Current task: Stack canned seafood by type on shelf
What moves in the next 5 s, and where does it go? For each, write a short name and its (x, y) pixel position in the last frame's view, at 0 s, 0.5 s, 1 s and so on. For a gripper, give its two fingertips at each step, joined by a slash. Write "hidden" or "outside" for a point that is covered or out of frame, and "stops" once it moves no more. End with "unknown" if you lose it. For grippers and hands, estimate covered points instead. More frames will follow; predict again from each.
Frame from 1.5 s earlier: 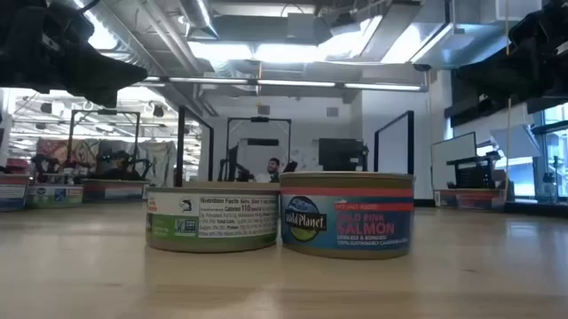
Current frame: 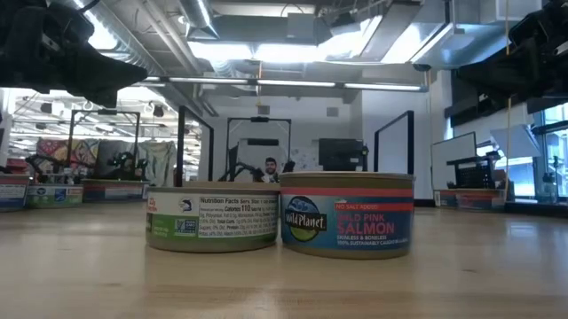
robot's left gripper: (146, 74)/(146, 74) (146, 74)/(146, 74) (146, 70)/(146, 70) (147, 33)/(147, 33) (192, 42)/(192, 42) (261, 88)/(261, 88) (290, 159)/(290, 159) (251, 191)/(251, 191) (170, 187)/(170, 187) (269, 86)/(269, 86) (307, 130)/(312, 126)
robot's right gripper: (458, 76)/(456, 77) (458, 76)/(456, 77) (457, 64)/(455, 65) (448, 68)/(447, 70) (443, 79)/(443, 80) (443, 85)/(442, 86) (441, 97)/(441, 97) (439, 108)/(439, 109) (439, 109)/(438, 110) (437, 101)/(437, 102) (437, 101)/(436, 102)

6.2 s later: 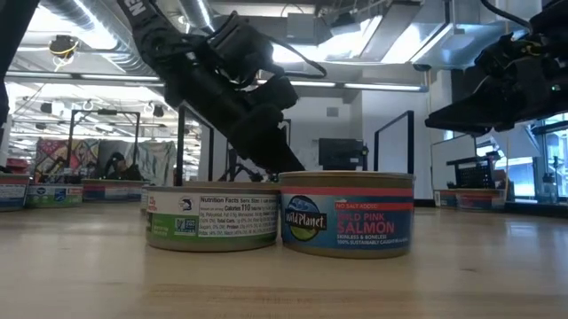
blue-and-pink salmon can: hidden hidden hidden hidden hidden (284, 181) (285, 181) (286, 181) (293, 180) (304, 178) hidden
robot's left gripper: (300, 183)/(304, 184) (290, 193)/(293, 194) (290, 193)/(293, 194) (283, 192)/(285, 192) (283, 192)/(284, 193) (260, 201)/(262, 201) (261, 199)/(263, 198) (267, 188)/(269, 186) (285, 179)/(288, 176) (302, 149)/(307, 141) (281, 138)/(284, 130)
robot's right gripper: (427, 117)/(424, 121) (417, 131)/(413, 133) (380, 146)/(372, 138) (349, 181)/(338, 161) (346, 201)/(329, 171) (330, 191)/(317, 162) (316, 178)/(310, 156) (296, 151)/(293, 148) (307, 175)/(301, 171) (327, 184)/(321, 177) (352, 198)/(343, 190)

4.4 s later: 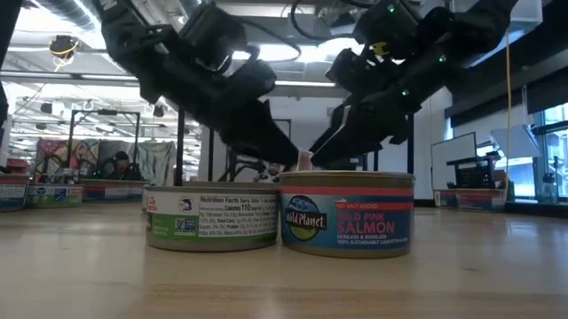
blue-and-pink salmon can: (304, 178) hidden hidden hidden hidden hidden hidden hidden hidden (246, 195) (242, 195)
robot's left gripper: (296, 156)/(300, 149) (301, 133)/(304, 124) (261, 157)/(261, 153) (262, 174)/(262, 172) (256, 186)/(253, 186) (250, 188)/(248, 187) (243, 188)/(240, 187) (236, 187)/(232, 186) (235, 186)/(231, 185) (228, 184)/(225, 182) (228, 184)/(225, 182)
robot's right gripper: (321, 184)/(315, 176) (357, 206)/(348, 197) (321, 178)/(318, 173) (315, 172)/(313, 168) (317, 172)/(311, 167) (313, 173)/(297, 157) (290, 195)/(277, 170) (289, 200)/(275, 173) (286, 198)/(273, 171) (273, 201)/(262, 169) (271, 210)/(256, 179)

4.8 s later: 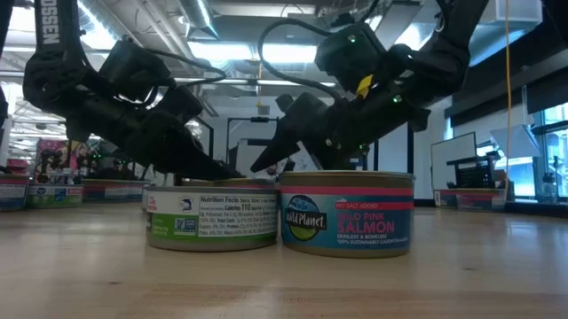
blue-and-pink salmon can: (245, 195) (238, 194) (237, 197) (242, 197) (243, 197) (243, 197) (251, 196) (259, 195) (256, 194) (253, 194) (250, 193)
robot's left gripper: (228, 184)/(225, 182) (222, 184)/(219, 181) (225, 177)/(223, 173) (269, 177)/(268, 176) (287, 137)/(285, 134) (260, 174)/(260, 174) (250, 187)/(250, 187) (240, 188)/(240, 188) (236, 185)/(236, 185) (237, 184)/(237, 184) (225, 184)/(225, 184)
robot's right gripper: (269, 206)/(255, 174) (271, 211)/(256, 181) (273, 201)/(259, 173) (382, 152)/(361, 143) (418, 142)/(399, 137) (384, 116)/(370, 114) (342, 137)/(331, 130) (302, 181)/(289, 156) (291, 208)/(274, 177) (282, 217)/(263, 185) (280, 223)/(262, 191)

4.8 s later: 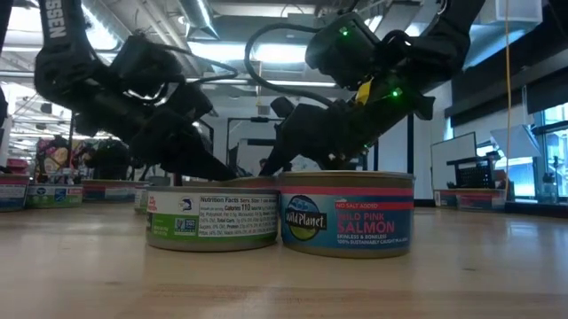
blue-and-pink salmon can: (251, 193) (247, 192) (243, 190) (239, 189) (272, 176) (304, 164) (337, 152) (348, 165) (353, 169) stops
robot's left gripper: (232, 186)/(232, 186) (224, 184)/(224, 184) (224, 183)/(224, 183) (226, 181)/(226, 181) (230, 142)/(230, 142) (227, 145)/(227, 145) (226, 142)/(226, 142) stops
robot's right gripper: (283, 224)/(263, 192) (273, 215)/(257, 183) (268, 215)/(252, 184) (262, 209)/(250, 186) (291, 162)/(284, 147) (344, 125)/(340, 114) (342, 148)/(344, 139) (351, 169)/(352, 158) (357, 172)/(358, 158) (356, 173)/(355, 159) (347, 139)/(339, 132)

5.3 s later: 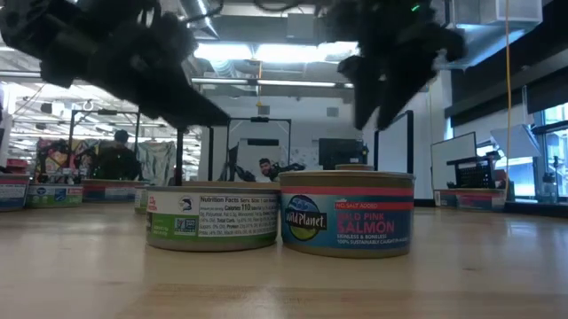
green-label tuna can: (214, 218) (206, 218) (198, 218) (112, 217) (91, 217) stops
blue-and-pink salmon can: (347, 214) (347, 214) (347, 214) (347, 214) (347, 214) (345, 214) (342, 213) (338, 212) (335, 212) (326, 201) (319, 193)
robot's left gripper: (229, 119)/(229, 118) (269, 117)/(269, 117) (200, 182)/(200, 182) (149, 110)/(149, 110) (312, 122)/(312, 122) (299, 168)/(299, 168) (286, 179)/(286, 179) (282, 184)/(282, 184) (280, 187)/(280, 187) (271, 192)/(271, 192) (267, 187)/(267, 187)
robot's right gripper: (381, 130)/(360, 129) (485, 189)/(448, 182) outside/(524, 176) outside/(536, 153) (484, 100)/(451, 103) (478, 100)/(437, 104) (474, 114)/(420, 104) (428, 210)/(375, 148) (399, 248)/(350, 180) (385, 240)/(340, 173) (357, 230)/(322, 175)

